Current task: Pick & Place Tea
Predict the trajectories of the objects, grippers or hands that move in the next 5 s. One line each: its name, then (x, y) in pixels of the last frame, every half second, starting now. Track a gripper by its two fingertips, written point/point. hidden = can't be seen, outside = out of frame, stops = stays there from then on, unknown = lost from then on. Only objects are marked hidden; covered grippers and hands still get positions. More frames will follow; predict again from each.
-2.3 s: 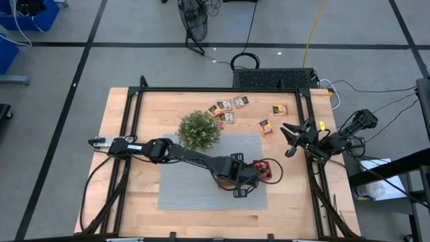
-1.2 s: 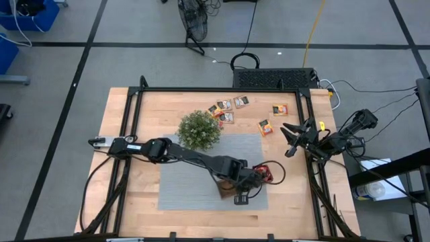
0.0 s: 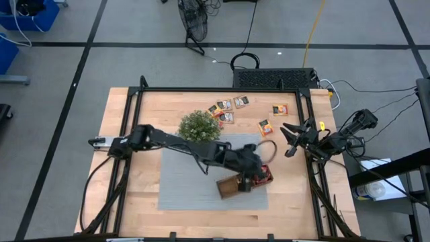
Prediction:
small green potted plant: (199, 130) (198, 130) (189, 130) (198, 131) stops
robot's left gripper: (263, 170)/(262, 172) (233, 136)/(234, 139) (212, 128)/(212, 130) (214, 137)/(214, 139) (203, 113)/(204, 116) (175, 95)/(177, 97) (181, 100)/(182, 102) (185, 104)/(186, 106) stops
robot's right gripper: (278, 129)/(280, 126) (278, 129)/(280, 126) (280, 124)/(282, 121) (276, 124)/(277, 121) (276, 122)/(277, 120) (263, 95)/(264, 94) (247, 94)/(251, 89) (233, 100)/(241, 94) (237, 103)/(245, 96) (240, 107)/(248, 101) (245, 105)/(246, 104)

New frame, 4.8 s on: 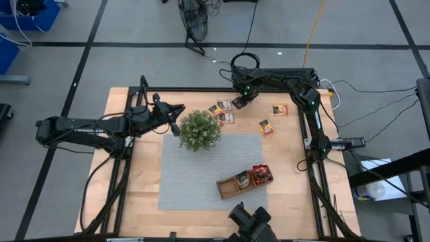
brown tea packet: (241, 101) (246, 110) (250, 120) (250, 119) (249, 118) (243, 118) (234, 120) (230, 123) (227, 127) stops
robot's left gripper: (185, 104)/(186, 106) (185, 104)/(186, 106) (185, 104)/(186, 106) (185, 104)/(186, 106) (185, 104)/(186, 106) (185, 104)/(186, 106) (199, 116)/(200, 118) (223, 120)/(226, 129) (225, 115)/(229, 124) (230, 122)/(230, 122) (232, 123)/(232, 123)
robot's right gripper: (243, 107)/(248, 102) (246, 117)/(246, 117) (247, 111)/(247, 108) (252, 127)/(256, 117) (256, 127)/(257, 122) (249, 115)/(249, 115) (231, 125)/(231, 125) (226, 124)/(226, 124) (225, 126)/(225, 126) stops

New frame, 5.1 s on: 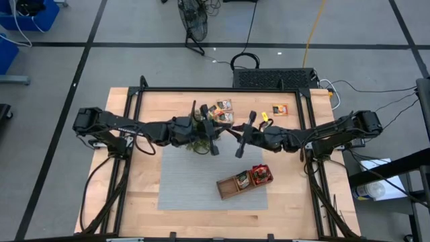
brown tea packet: (226, 128) (226, 130) (230, 146) (236, 176) (247, 191) (249, 183) (248, 182) stops
robot's left gripper: (231, 123)/(231, 123) (231, 128)/(231, 128) (230, 146)/(230, 146) (231, 179)/(231, 179) (248, 192)/(248, 192) (250, 184)/(250, 184) (251, 180)/(251, 181) (250, 179)/(251, 182) (249, 181)/(249, 185) (231, 173)/(232, 178) (196, 150)/(197, 155)
robot's right gripper: (226, 128)/(226, 128) (226, 130)/(226, 130) (229, 128)/(229, 127) (247, 118)/(247, 118) (248, 124)/(248, 124) (247, 130)/(247, 130) (247, 131)/(247, 131) (247, 131)/(247, 131) (247, 131)/(247, 131) (248, 132)/(248, 132) (249, 138)/(249, 138)

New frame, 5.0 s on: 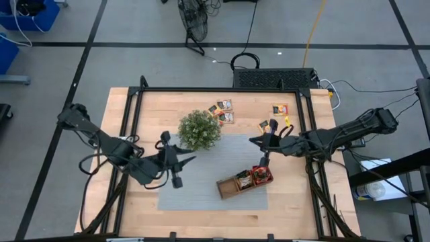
brown tea packet: (226, 118) (226, 118) (226, 118) (226, 118) (226, 118) (226, 118) (226, 118) (226, 118) (226, 118) (225, 119) (229, 132)
robot's left gripper: (196, 150)/(197, 155) (199, 135)/(200, 140) (183, 128)/(184, 132) (182, 132)/(183, 136) (177, 119)/(178, 123) (176, 116)/(176, 120) stops
robot's right gripper: (249, 138)/(249, 138) (247, 144)/(247, 144) (251, 143)/(251, 143) (250, 143)/(251, 143) (250, 143)/(250, 143) (250, 144)/(250, 143) (245, 122)/(245, 122) (230, 110)/(230, 110) (228, 117)/(231, 110) (232, 120)/(234, 115) (235, 120)/(235, 120)

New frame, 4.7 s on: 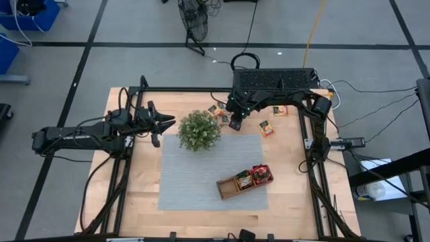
brown tea packet: (225, 119) (231, 141) (237, 163) (243, 186) (245, 184) stops
red tea packet: (260, 171) (260, 171) (260, 171) (260, 171) (260, 171) (260, 171) (260, 171) (260, 172) (259, 172) (261, 176) (266, 186)
robot's right gripper: (234, 121)/(235, 118) (235, 118)/(235, 118) (241, 148)/(240, 148) (246, 180)/(245, 179) (246, 180)/(246, 180) (250, 180)/(249, 180) (249, 181)/(249, 181) (249, 183)/(247, 182) (246, 179)/(245, 177) (252, 180)/(251, 175) (251, 188)/(250, 181)

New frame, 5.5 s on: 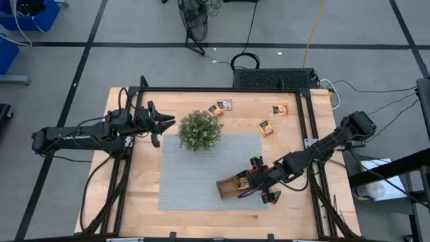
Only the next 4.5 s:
robot's right gripper: (250, 185)/(250, 184) (252, 178)/(252, 178) (256, 180)/(255, 180) (249, 179)/(249, 178) (243, 184)/(241, 181) (250, 182)/(250, 180) (271, 193)/(273, 184) (278, 193)/(282, 187) (276, 196)/(280, 191) (275, 197)/(278, 193)

